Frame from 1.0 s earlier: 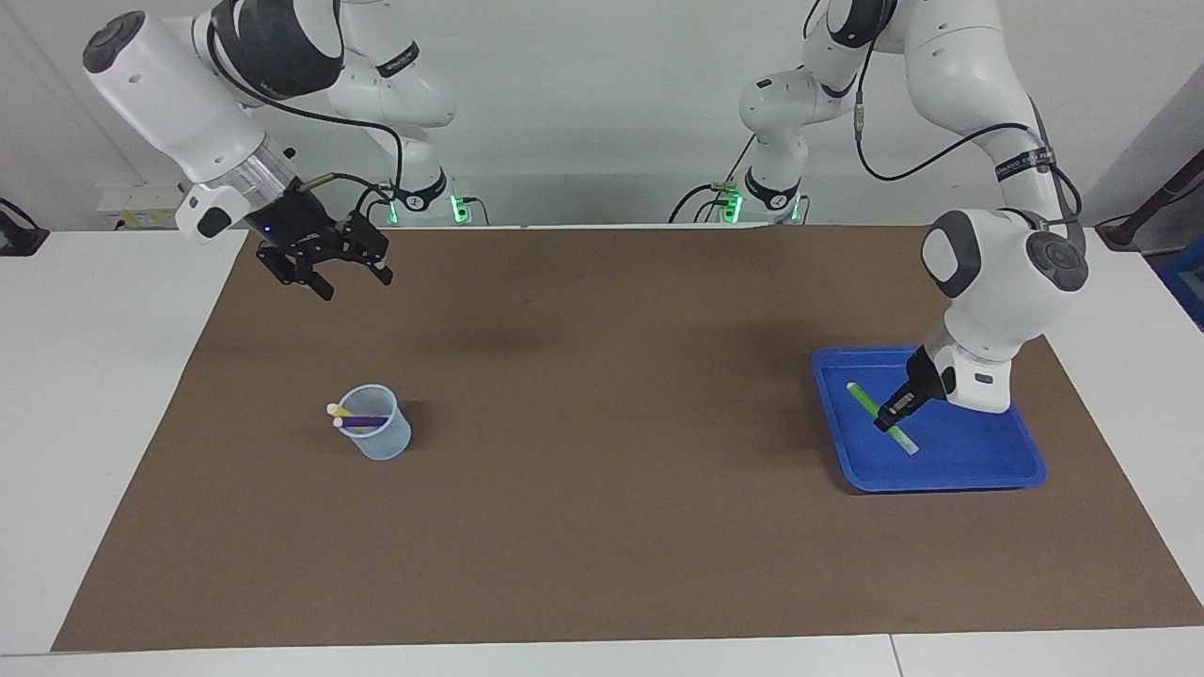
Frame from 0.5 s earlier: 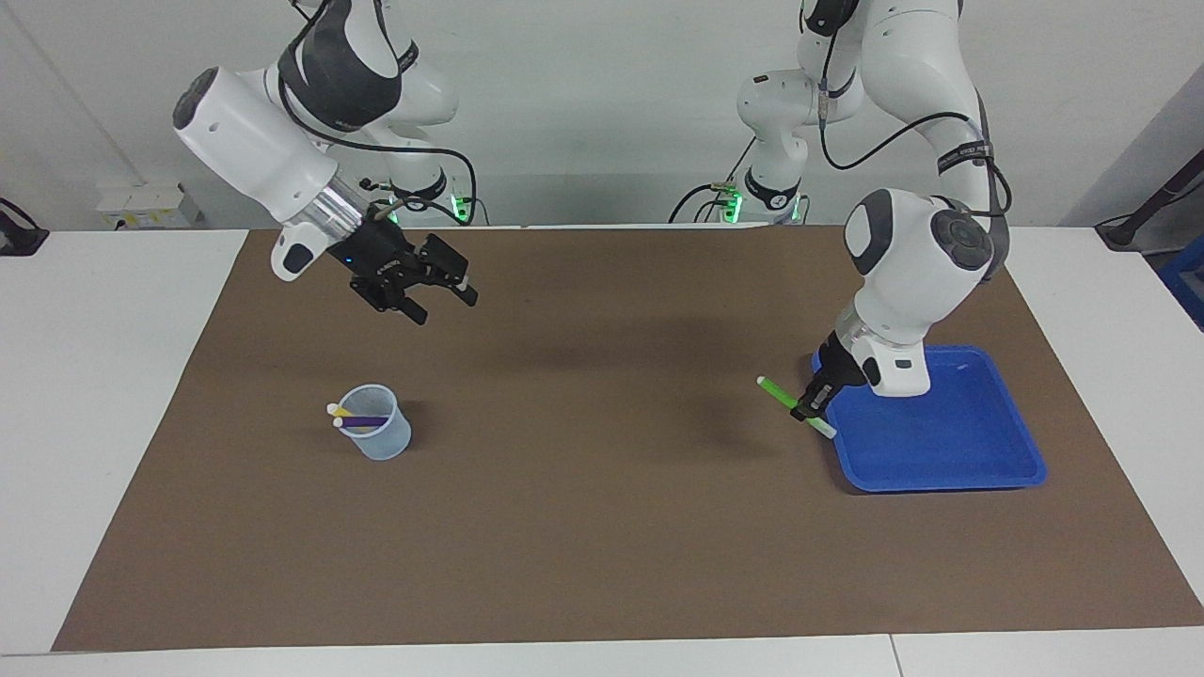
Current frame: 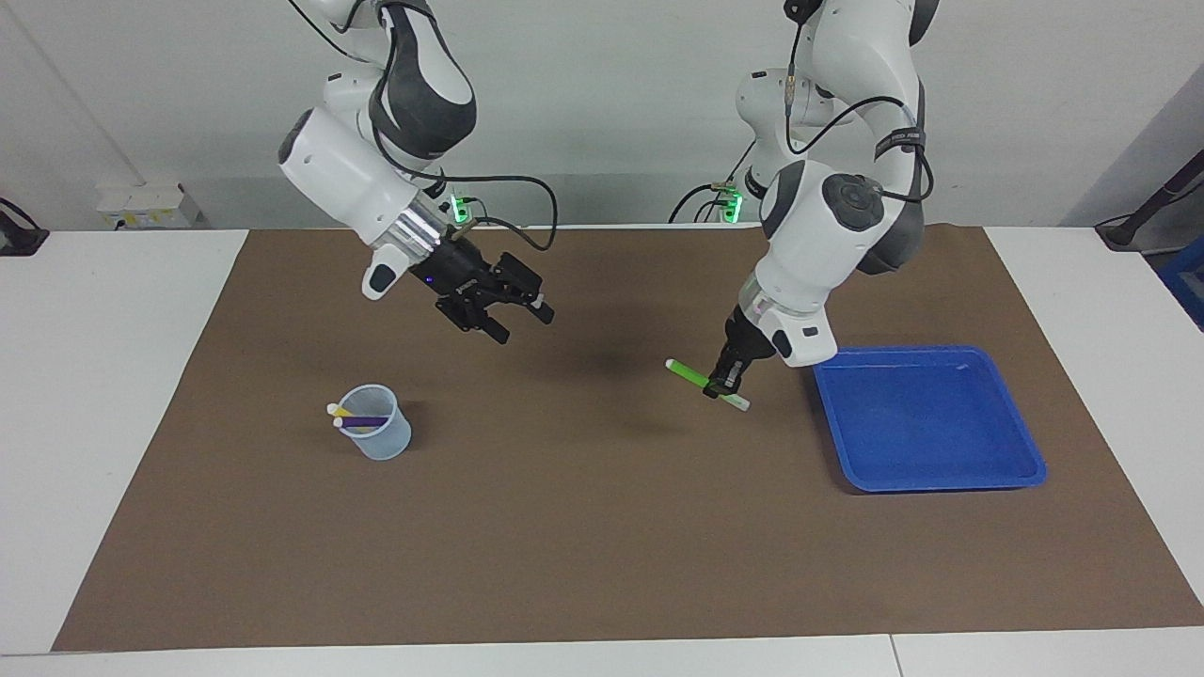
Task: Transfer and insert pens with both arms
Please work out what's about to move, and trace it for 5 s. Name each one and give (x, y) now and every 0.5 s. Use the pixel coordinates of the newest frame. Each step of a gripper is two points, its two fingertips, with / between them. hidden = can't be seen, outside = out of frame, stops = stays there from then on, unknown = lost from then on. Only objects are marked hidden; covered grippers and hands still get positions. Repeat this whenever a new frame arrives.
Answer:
green pen: (707, 384) (610, 362) (581, 349) (566, 346) (563, 347) (560, 348) (543, 351) (484, 350) (404, 360) (348, 364) (353, 394)
robot's left gripper: (710, 396)/(713, 389) (614, 374)/(616, 367) (583, 360)/(585, 353) (569, 358)/(571, 351) (567, 358)/(569, 352) (561, 359)/(563, 353) (557, 365)/(564, 343) (580, 381)/(587, 344) (670, 422)/(662, 381) (762, 437)/(759, 396) (801, 398)/(833, 367)
robot's right gripper: (509, 339)/(551, 320) (535, 340)/(576, 320) (538, 343)/(570, 325) (545, 342)/(566, 331) (540, 344)/(555, 337) (542, 343)/(552, 338) (532, 347)/(541, 342) (473, 346)/(484, 341) (386, 355)/(399, 351) (328, 358)/(343, 355) (334, 383)/(348, 380)

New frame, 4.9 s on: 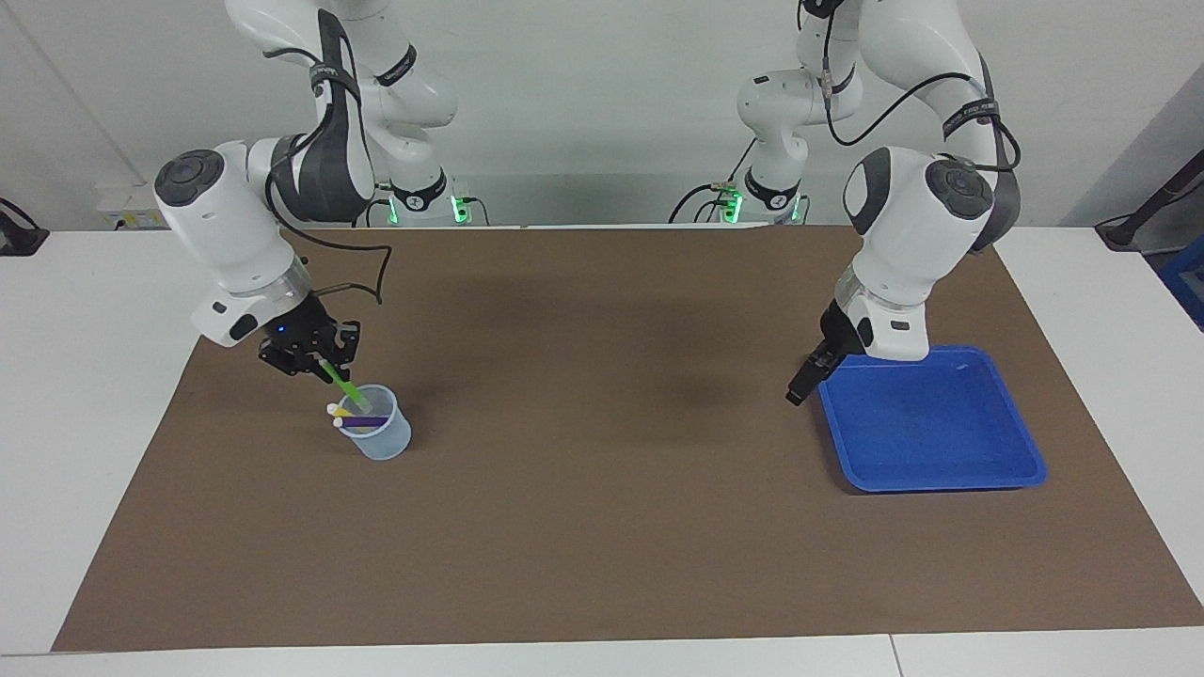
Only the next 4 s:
green pen: (352, 391) (364, 412) stops
robot's left gripper: (796, 402)/(825, 369) (829, 367)/(879, 345) (833, 354)/(888, 338) (843, 355)/(897, 338) (839, 336)/(898, 326) (827, 300)/(889, 294) (820, 287)/(880, 283) (827, 299)/(887, 296) (833, 307)/(892, 303)
robot's right gripper: (331, 380)/(345, 377) (328, 391)/(358, 385) (273, 354)/(339, 342) (242, 295)/(314, 285) stops

